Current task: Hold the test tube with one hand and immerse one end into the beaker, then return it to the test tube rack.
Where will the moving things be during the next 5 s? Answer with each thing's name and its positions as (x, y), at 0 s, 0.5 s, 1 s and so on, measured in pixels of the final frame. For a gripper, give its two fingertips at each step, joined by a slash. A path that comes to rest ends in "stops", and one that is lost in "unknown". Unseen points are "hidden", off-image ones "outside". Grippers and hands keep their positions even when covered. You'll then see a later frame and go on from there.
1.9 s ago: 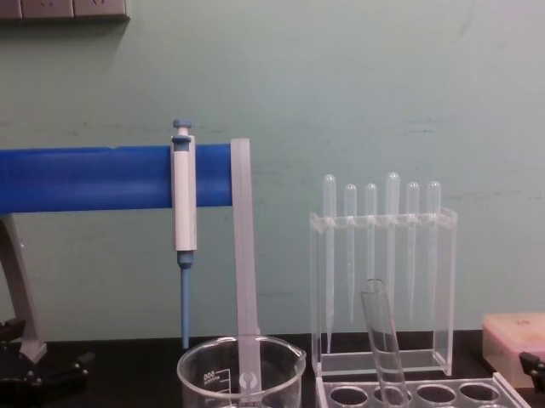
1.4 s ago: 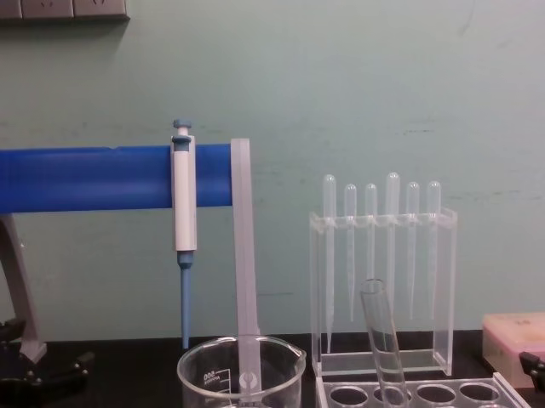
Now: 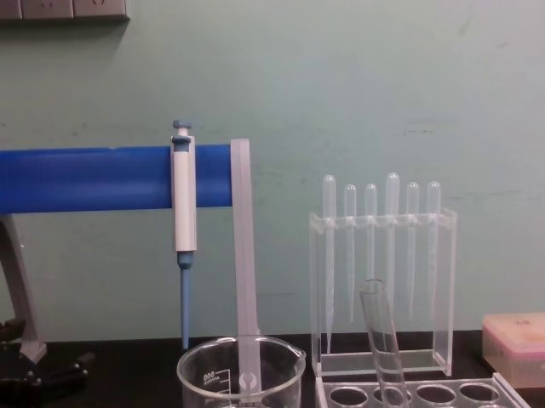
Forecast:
glass test tube: (391, 384) (391, 384) (391, 384) (391, 384) (398, 359) (410, 306) (421, 251) stops
robot's right gripper: outside outside/(437, 330) (364, 380)/(395, 310) (350, 360)/(375, 313) (364, 338)/(373, 321) (385, 255)/(395, 246) (400, 192)/(411, 188) stops

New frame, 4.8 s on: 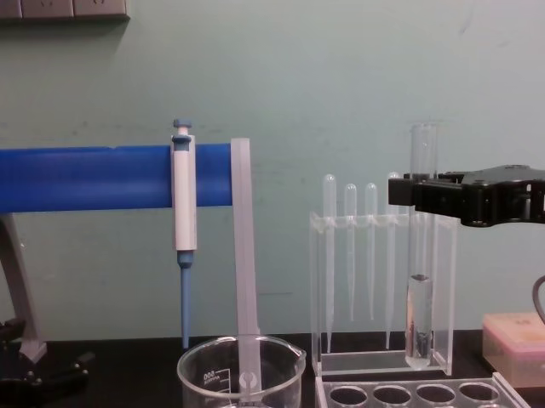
glass test tube: (421, 247) (421, 247) (421, 247) (421, 247) (421, 247) (389, 232) (286, 212) (241, 267) (241, 317) (247, 361) (244, 352)
robot's right gripper: (397, 193)/(408, 188) (397, 192)/(408, 188) (397, 193)/(408, 188) (397, 193)/(408, 188) (397, 193)/(408, 188) (377, 182)/(388, 177) (253, 150)/(266, 145) (211, 204)/(224, 198) (218, 287)/(231, 279) (220, 319)/(234, 309) (219, 308)/(232, 298)

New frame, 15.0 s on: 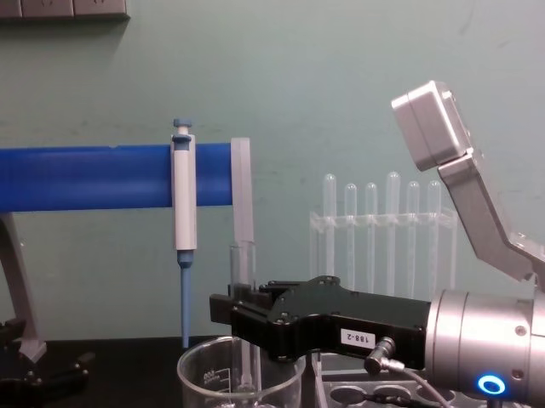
glass test tube: (244, 352) (244, 352) (244, 352) (244, 352) (244, 352) (244, 352) (244, 352) (244, 352) (244, 352) (245, 337) (247, 313)

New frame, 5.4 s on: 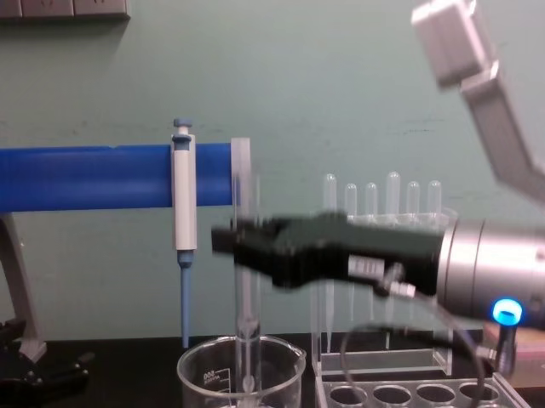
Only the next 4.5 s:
glass test tube: (248, 294) (275, 167) (390, 205) (405, 265) (406, 295) (404, 318) (400, 344) (395, 358) (390, 362) (385, 366)
robot's right gripper: (221, 242)/(235, 234) (252, 112)/(266, 107) (365, 149)/(378, 144) (379, 211)/(393, 204) (382, 243)/(395, 236) (376, 263)/(389, 256) (374, 294)/(387, 286) (365, 325)/(380, 312) (347, 279)/(389, 247) (487, 184)/outside

